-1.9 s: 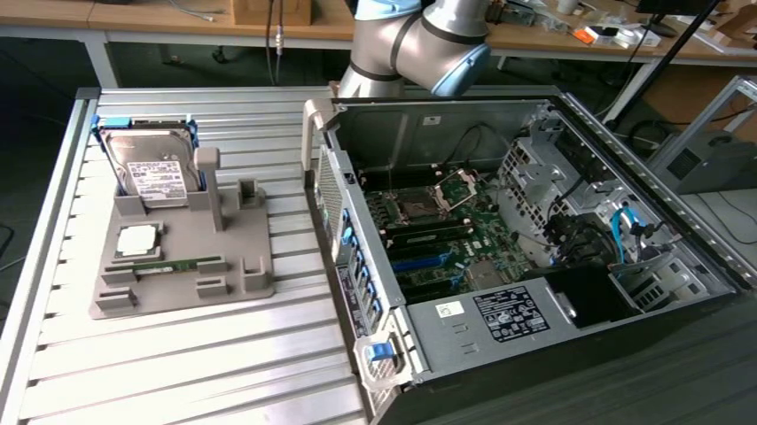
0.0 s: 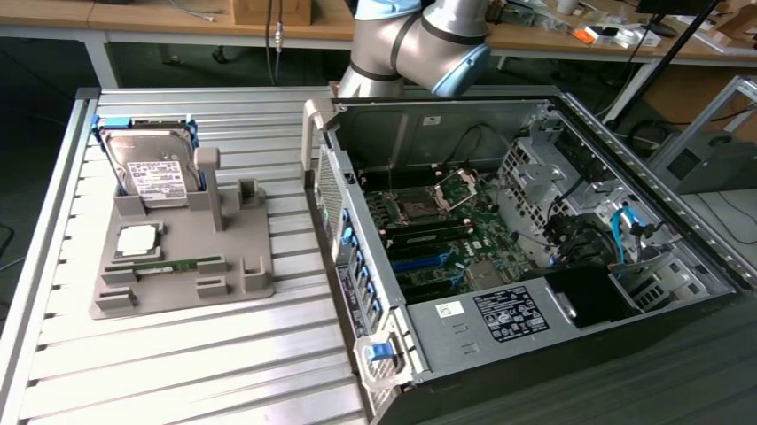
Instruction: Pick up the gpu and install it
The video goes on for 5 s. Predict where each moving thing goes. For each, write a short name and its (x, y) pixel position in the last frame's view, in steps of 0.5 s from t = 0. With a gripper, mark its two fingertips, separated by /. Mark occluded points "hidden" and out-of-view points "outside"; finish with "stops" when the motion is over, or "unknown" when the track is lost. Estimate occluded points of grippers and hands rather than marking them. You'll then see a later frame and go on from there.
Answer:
graphics card with black fan: hidden hidden hidden hidden hidden hidden (287, 3) (311, 8) (333, 15) (354, 23) (374, 32)

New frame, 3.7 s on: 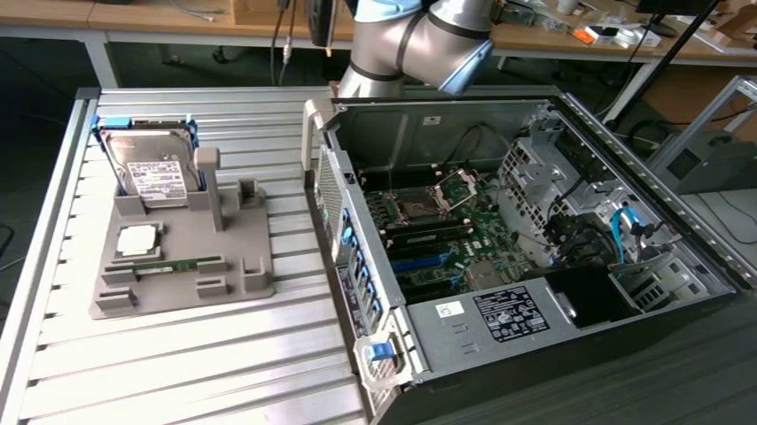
graphics card with black fan: (321, 9) (341, 18) (362, 27) (383, 35) (403, 44) (433, 59) (464, 75) (482, 86) (499, 96) (518, 106) (530, 112)
black two-finger gripper: outside outside outside outside (389, 26)/(402, 24) (419, 42)/(432, 40) (448, 58)/(461, 56) (468, 69)/(481, 67) (486, 80)/(499, 78) (505, 92)/(518, 89) (517, 99)/(530, 95)

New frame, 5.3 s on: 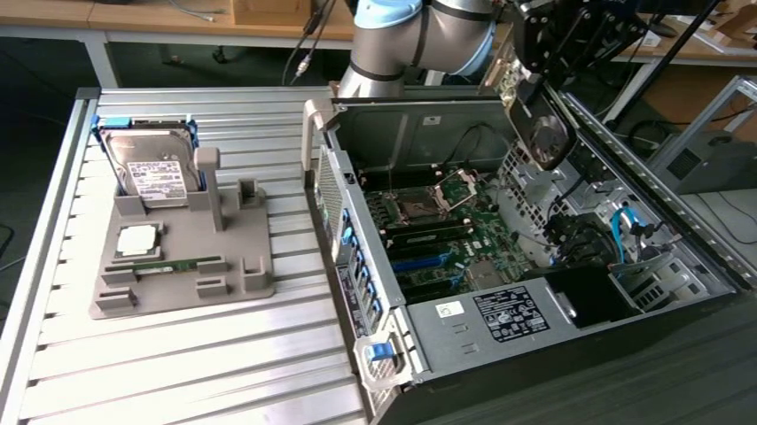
graphics card with black fan: (537, 116) (536, 120) (535, 124) (534, 128) (532, 133) (526, 131) (519, 131) (515, 138) (512, 143) stops
black two-finger gripper: (524, 103)/(537, 99) (523, 107)/(536, 104) (522, 112)/(535, 108) (521, 116)/(534, 113) (519, 121)/(532, 117) (513, 120)/(526, 117) (507, 122)/(519, 118) (503, 129)/(515, 125) (501, 134)/(513, 130) stops

